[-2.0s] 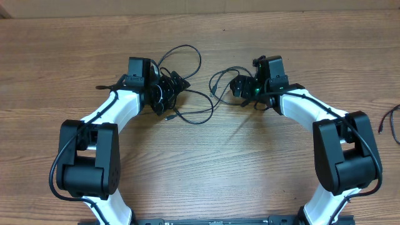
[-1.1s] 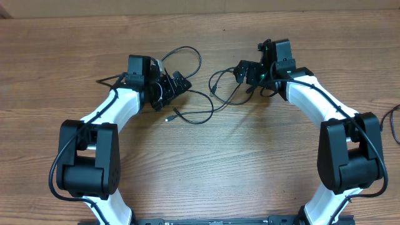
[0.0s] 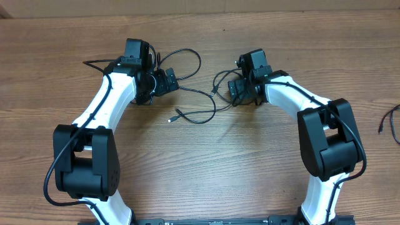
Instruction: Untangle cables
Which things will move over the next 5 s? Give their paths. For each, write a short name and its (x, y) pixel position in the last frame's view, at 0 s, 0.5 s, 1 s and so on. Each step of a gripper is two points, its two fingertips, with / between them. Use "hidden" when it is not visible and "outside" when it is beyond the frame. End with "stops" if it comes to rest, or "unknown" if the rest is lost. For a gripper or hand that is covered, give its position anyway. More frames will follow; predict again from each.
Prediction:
black cable with silver plug: (221, 95) (222, 95) (231, 95) (243, 96) (245, 96) (245, 96) (245, 96) (245, 96) (244, 95) hidden hidden
robot's right gripper: (234, 90)/(258, 83) (244, 87)/(268, 83) (253, 91)/(253, 91) (291, 63)/(291, 63) (296, 51)/(310, 55) (229, 67)/(249, 73) (228, 81)/(244, 87) (237, 88)/(237, 88) (263, 37)/(263, 37) outside outside

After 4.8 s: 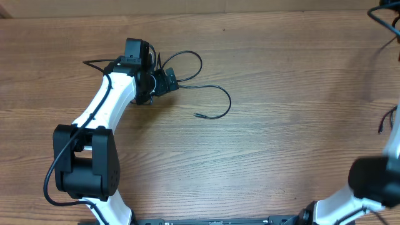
long thin black cable: (193, 84) (193, 84) (193, 84) (193, 84) (193, 84) (193, 84) (193, 84) (193, 84) (193, 84) (215, 81) (242, 76)
robot's left gripper: (153, 96)/(177, 85) (153, 96)/(177, 85) (153, 96)/(177, 85) (153, 96)/(177, 85) (153, 96)/(177, 85) (153, 93)/(178, 83) (122, 80)/(151, 67) (60, 120)/(100, 98) (53, 136)/(94, 112) stops
robot's right gripper: outside outside (397, 40)/(397, 40) (377, 50)/outside (378, 22)/outside (290, 35)/(315, 47) (254, 50)/(280, 58) (183, 78)/(208, 73) (156, 96)/(176, 77) (162, 86)/(177, 73) (183, 83)/(183, 83)

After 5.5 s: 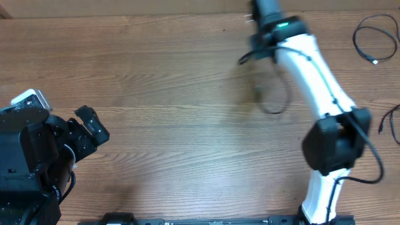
long thin black cable: (270, 72) (305, 76) (332, 79) stops
robot's right gripper: (276, 46)/(276, 45) (343, 55)/(344, 55) (324, 62)/(353, 68) (334, 41)/(367, 49) (354, 36)/outside (352, 56)/outside (328, 81)/(368, 77) (315, 98)/(354, 87) (290, 130)/(326, 110) (283, 128)/(314, 109) (272, 138)/(299, 118)

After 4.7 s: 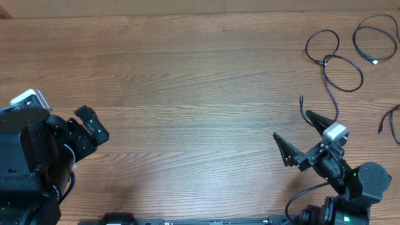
robot's left gripper: (53, 136)/(93, 112) (53, 136)/(93, 112) (53, 136)/(93, 112) (53, 136)/(93, 112) (53, 136)/(93, 112) (53, 136)/(93, 112) (53, 136)/(93, 112) (52, 138)/(92, 114) (27, 197)/(69, 174) (59, 212)/(98, 198) (93, 155)/(128, 150)
robot's right gripper: (276, 133)/(305, 112) (268, 141)/(294, 121) (280, 128)/(308, 120) (285, 126)/(313, 124) (284, 126)/(315, 124) stops

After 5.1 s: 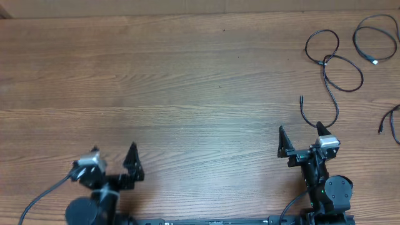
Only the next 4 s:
robot's left gripper: (100, 146)/(134, 142) (112, 130)/(144, 131) stops

